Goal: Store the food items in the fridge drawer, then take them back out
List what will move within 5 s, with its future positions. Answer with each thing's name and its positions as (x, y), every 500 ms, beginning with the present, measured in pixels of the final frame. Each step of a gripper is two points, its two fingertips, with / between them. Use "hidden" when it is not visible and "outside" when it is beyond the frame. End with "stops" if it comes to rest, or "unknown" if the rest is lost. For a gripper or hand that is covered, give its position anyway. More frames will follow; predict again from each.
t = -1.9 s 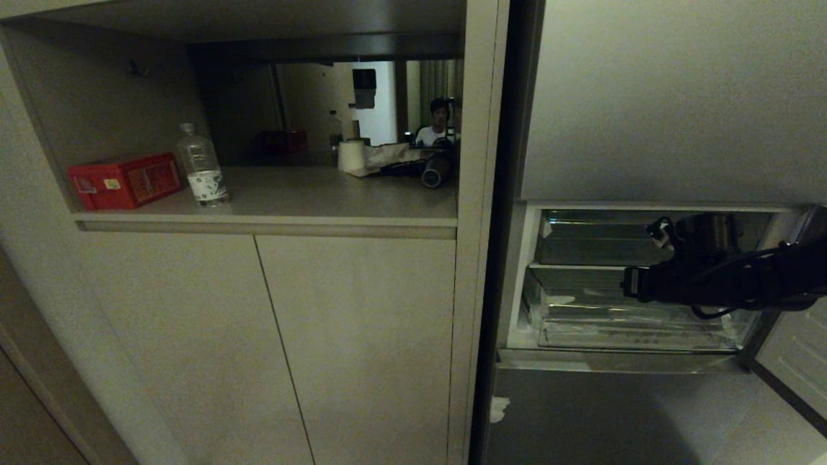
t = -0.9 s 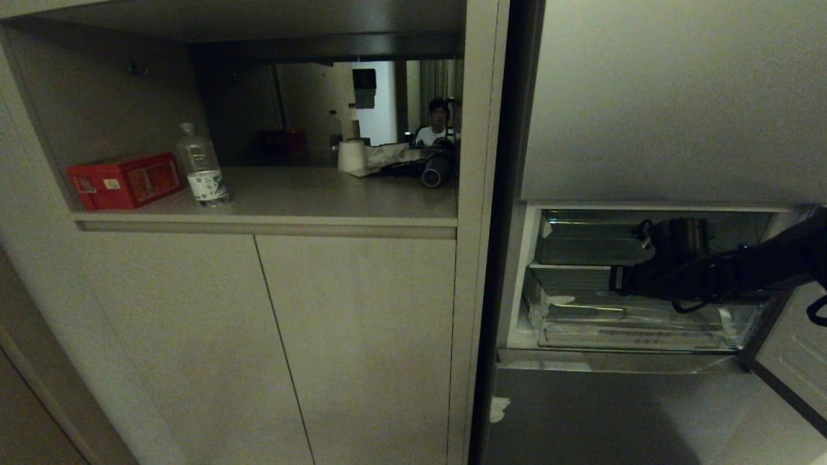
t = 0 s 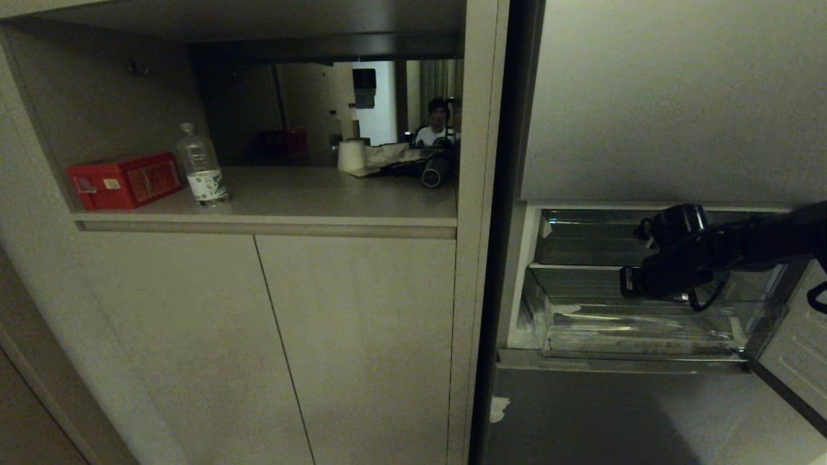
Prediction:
clear plastic fridge drawer: (640, 311) (645, 320) (651, 329) (655, 338) (660, 346) (663, 353) stops
robot's right gripper: (626, 293)/(627, 293) (641, 303)/(642, 303) (655, 320)/(656, 320) (669, 338)/(671, 338) (687, 354)/(688, 354) (695, 362)/(696, 363) (686, 331)/(687, 331) (705, 317)/(706, 317) (780, 333)/(781, 333) outside outside

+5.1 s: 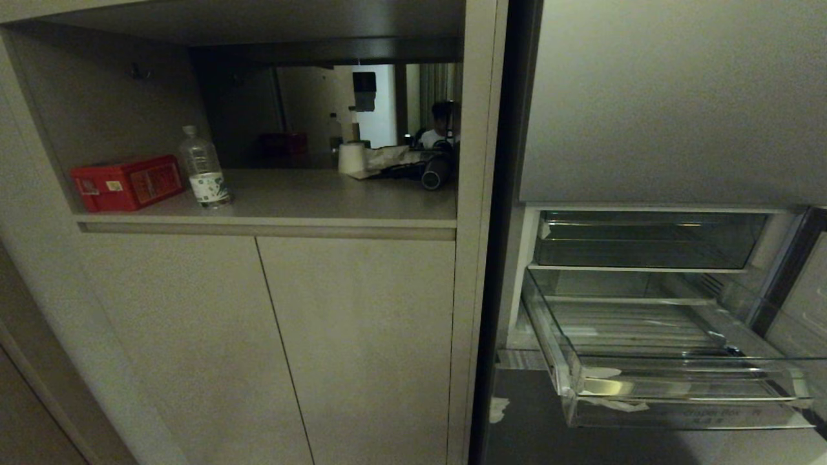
clear plastic fridge drawer: (663, 353) (663, 353) (585, 337) (500, 322) (397, 327) (288, 341) (241, 353) stops
green bell pepper: hidden hidden hidden hidden hidden (798, 395) (737, 369) (741, 370) stops
robot's right gripper: outside outside outside outside outside outside outside outside (811, 383)/(813, 383) (786, 358)/(793, 361) (744, 346)/(794, 363)

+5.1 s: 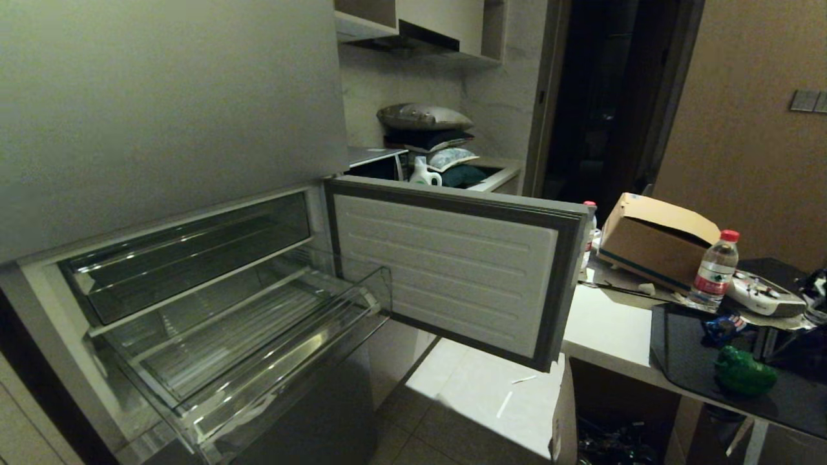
clear plastic fridge drawer: (244, 353) (244, 353) (244, 353) (244, 353) (244, 353) (244, 353) (244, 353) (244, 353) (244, 353) (254, 350) (313, 337)
green bell pepper: (743, 371) (743, 371) (743, 371) (743, 371) (743, 371) (743, 371) (743, 371) (742, 368) (761, 357) (802, 362) (819, 366)
robot's right gripper: (736, 343)/(790, 362) (724, 349)/(789, 372) (730, 351)/(799, 375) (723, 348)/(791, 371) (715, 348)/(781, 370) (709, 350)/(774, 372) (704, 353)/(768, 375) (713, 355)/(761, 372) (733, 341)/(784, 359) (782, 349)/outside (808, 350)/outside

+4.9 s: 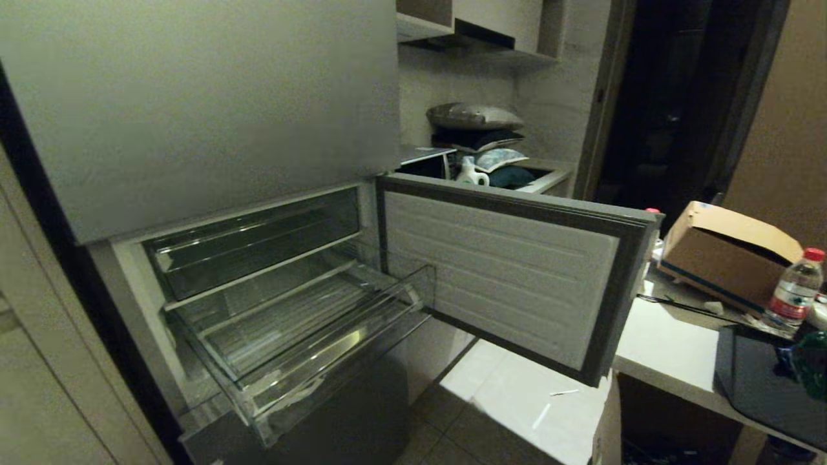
clear plastic fridge drawer: (298, 340) (405, 323) (512, 324) (565, 329) (569, 329) (569, 329) (569, 329) (569, 329) (567, 329) (549, 328) (444, 325)
green bell pepper: (819, 367) (819, 363) (793, 371) (736, 314) (655, 279) (615, 279) (593, 293) (563, 325) (583, 330) (563, 325) (466, 315)
robot's right gripper: (805, 351)/outside (800, 350)/outside (758, 361)/(823, 354) (708, 308)/(759, 299) (632, 275)/(671, 268) (595, 275)/(628, 269) (576, 281)/(612, 275) (579, 280)/(620, 276) (638, 289)/(665, 286) (742, 349)/(744, 349) (773, 355)/(774, 355)

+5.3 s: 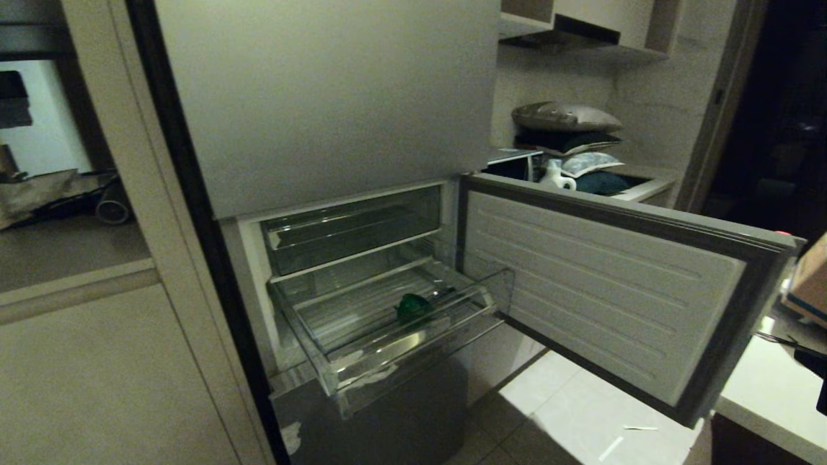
clear plastic fridge drawer: (388, 323) (274, 346) (205, 363) (140, 379) (127, 382) stops
green bell pepper: (413, 310) (317, 325) (247, 349) (180, 375) (167, 380) stops
robot's right gripper: (803, 354)/(805, 354) outside outside outside (768, 328)/(772, 328) (717, 318)/(758, 325) (685, 313)/(736, 320) (674, 314)/(728, 321) (669, 319)/(725, 327) (665, 320)/(719, 328) (662, 322)/(713, 330)

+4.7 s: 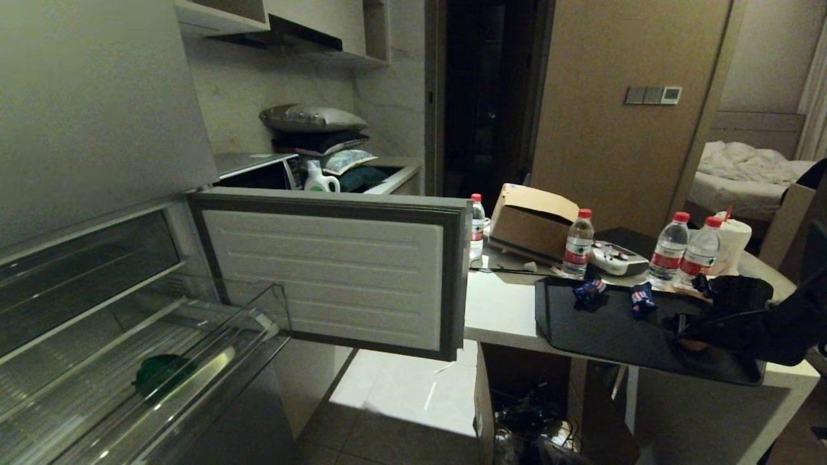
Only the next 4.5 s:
clear plastic fridge drawer: (127, 382) (127, 382) (127, 382) (129, 381) (207, 362) (322, 336) (427, 324) (502, 324) (535, 327) (535, 327)
green bell pepper: (167, 380) (167, 380) (167, 380) (169, 379) (249, 350) (357, 319) (452, 313) (522, 316) (552, 320) (552, 320)
brown potato: (695, 333) (695, 333) (714, 323) (766, 335) (791, 348) (790, 370) (753, 373) (695, 342) (638, 300) (600, 278)
robot's right gripper: (663, 320)/(717, 328) (668, 323)/(705, 329) (682, 315)/(722, 322) (725, 313)/(777, 322) (750, 333)/(808, 343) (743, 358)/(799, 364) (703, 370)/(751, 369) (657, 336)/(694, 331) (603, 295)/(633, 292) (572, 274)/(600, 273)

